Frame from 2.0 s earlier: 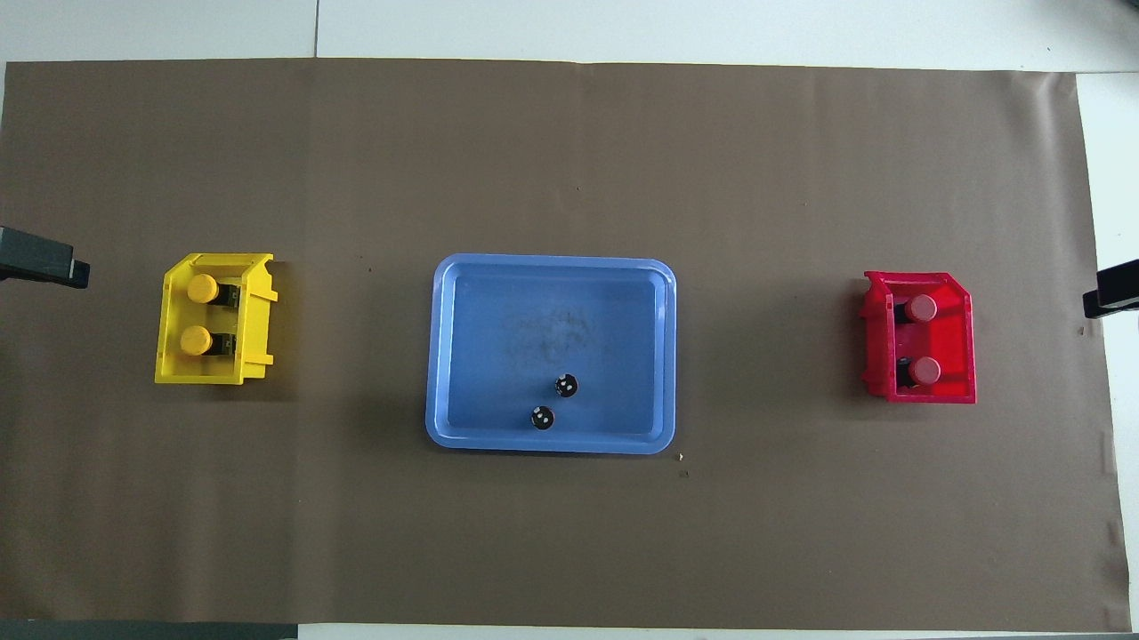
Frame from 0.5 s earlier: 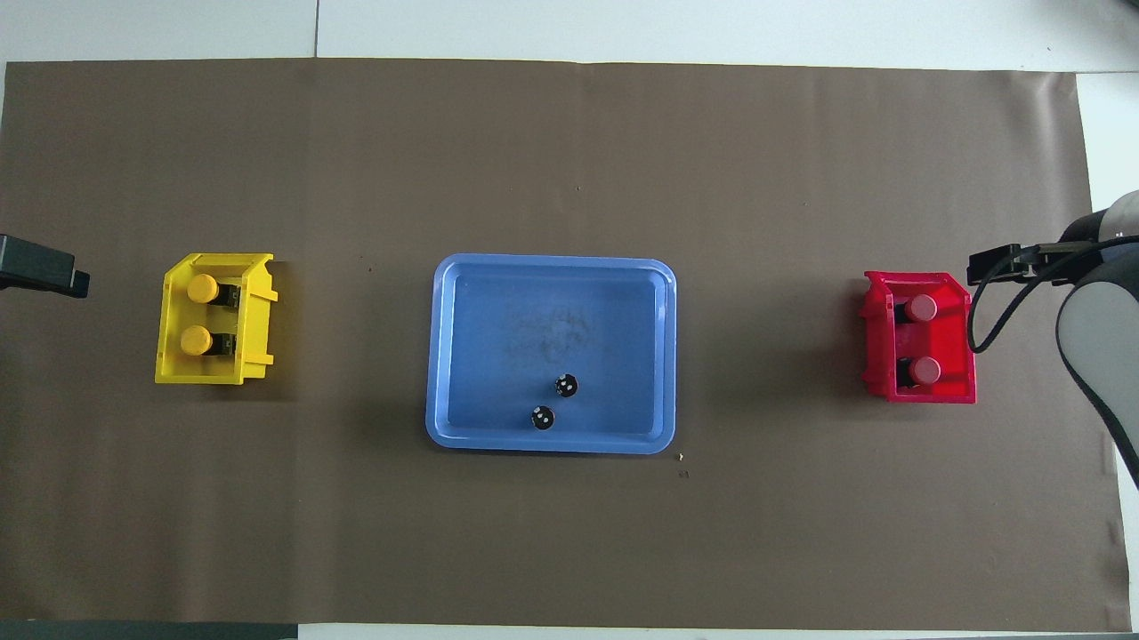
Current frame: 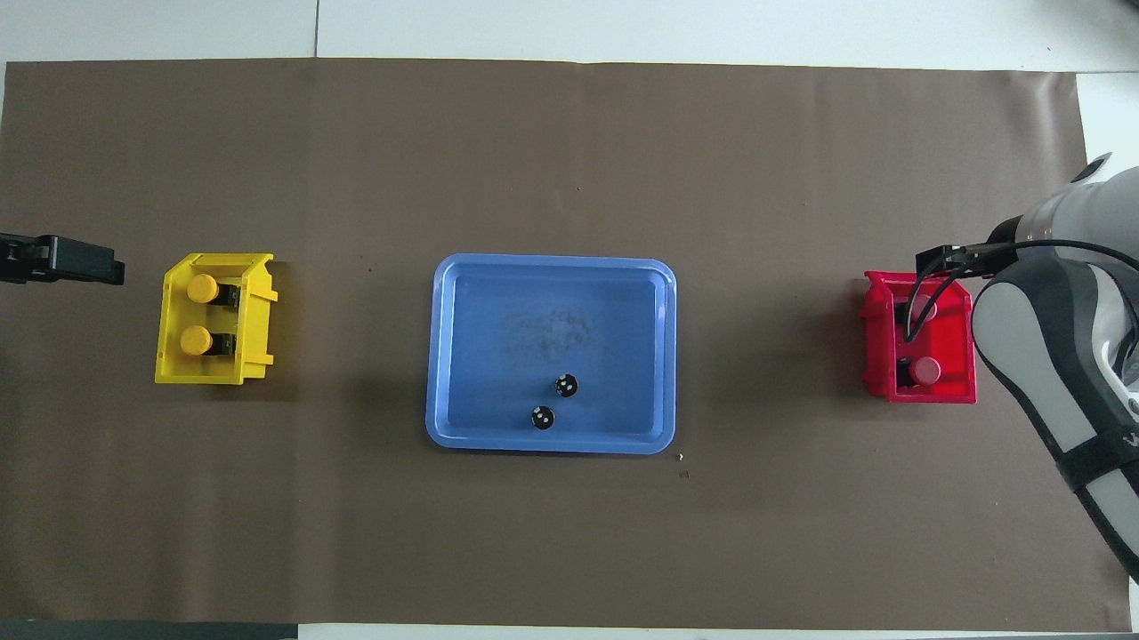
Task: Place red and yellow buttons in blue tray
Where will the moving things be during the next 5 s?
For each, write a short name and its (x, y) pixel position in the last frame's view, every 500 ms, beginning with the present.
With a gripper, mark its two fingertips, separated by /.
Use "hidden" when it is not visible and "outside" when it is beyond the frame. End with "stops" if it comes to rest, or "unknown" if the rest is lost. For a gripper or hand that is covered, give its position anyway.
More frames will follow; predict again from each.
red push button: (917, 309) (917, 309) (917, 309) (917, 309) (917, 309) (929, 298) (861, 273) (683, 254) hidden hidden (573, 316)
yellow push button: (212, 292) (212, 292) (212, 292) (212, 292) (212, 292) (212, 292) (212, 292) (209, 289) (174, 254) (68, 259) (272, 264)
robot's left gripper: (116, 272)/(25, 272) (142, 268)/(58, 270) (174, 264)/(114, 265) (207, 264)/(153, 266) (223, 274)/(171, 276) (232, 281)/(182, 282) (222, 282)/(195, 283) (223, 279)/(197, 280) (183, 243)/(154, 245) (70, 243)/(32, 246) (295, 251)/(264, 257)
robot's right gripper: (980, 269)/(920, 270) (954, 289)/(902, 289) (954, 294)/(905, 294) (955, 300)/(907, 300) (942, 308)/(902, 308) (947, 300)/(918, 301) (969, 248)/(933, 249) (676, 258)/(644, 253) (591, 308)/(561, 304) (601, 318)/(554, 311) (796, 256)/(716, 248)

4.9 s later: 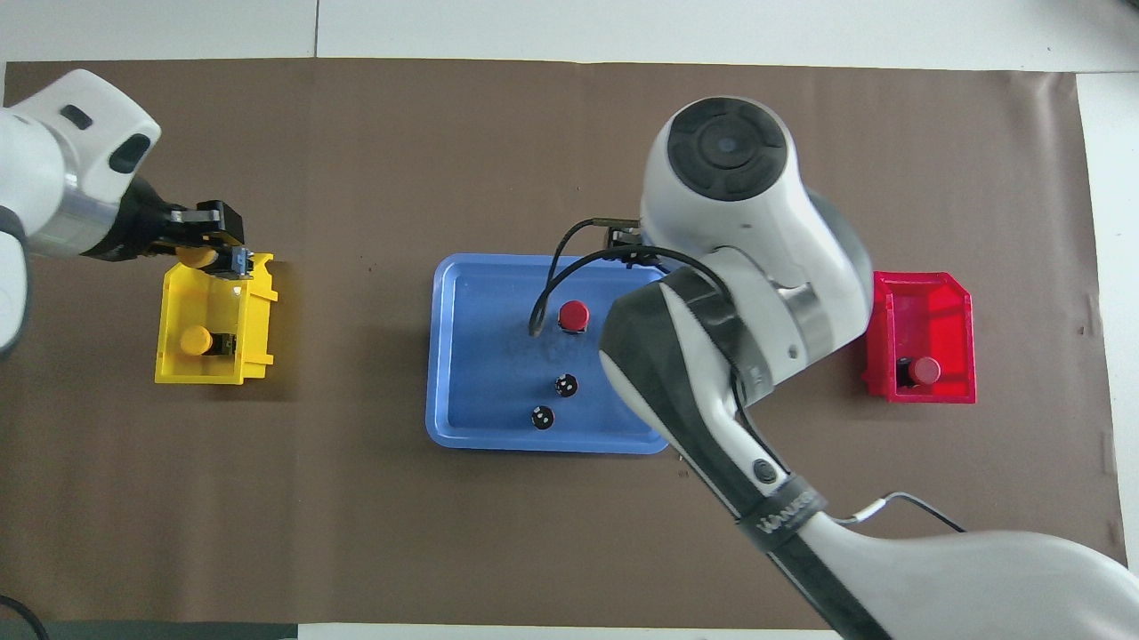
red push button: (918, 372) (918, 372) (918, 372) (918, 372) (918, 372) (918, 372) (918, 372) (926, 362) (863, 320) (707, 291) hidden
yellow push button: (212, 258) (457, 284) (510, 305) stops
robot's left gripper: (226, 242)/(192, 247) (467, 268)/(440, 275) (517, 292)/(492, 297) (530, 292)/(490, 301) (521, 282)/(455, 297) (287, 259)/(199, 256) (87, 260)/outside (189, 275)/(113, 276) (210, 306)/(155, 308) (224, 323)/(172, 325) (222, 333)/(172, 335)
robot's right gripper: (714, 269)/(638, 259) (945, 303)/(877, 302) (964, 343)/(912, 346) (953, 351)/(906, 353) (955, 356)/(909, 359) (958, 361)/(911, 365) (952, 362)/(908, 365) (941, 361)/(913, 363) (957, 294)/(924, 298) (702, 281)/(671, 278) (670, 313)/(641, 310)

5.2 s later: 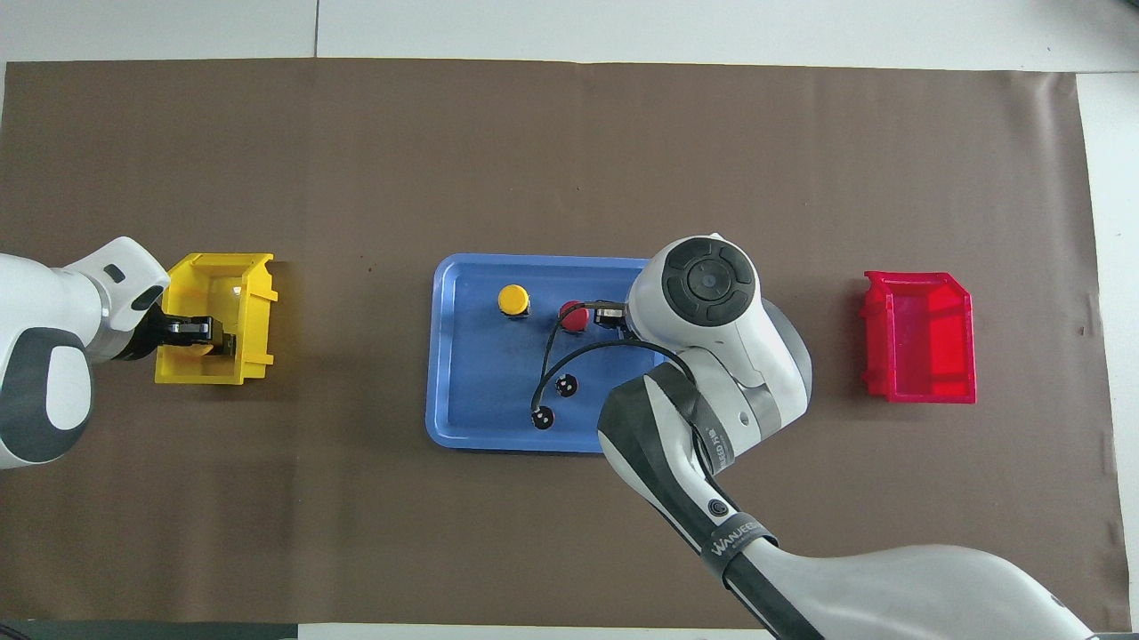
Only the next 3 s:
yellow push button: (206, 341) (205, 335) (173, 287) (450, 297) (461, 298) stops
robot's left gripper: (217, 334)/(180, 335) (211, 329)/(182, 330) (171, 264)/(136, 267) (464, 285)/(434, 290) (471, 289)/(444, 293) (479, 280)/(414, 292) (330, 261)/(243, 266)
robot's right gripper: (657, 326)/(628, 322) (733, 282)/(664, 271) (1031, 265)/(935, 248) outside/(1131, 320) outside/(1104, 319) stops

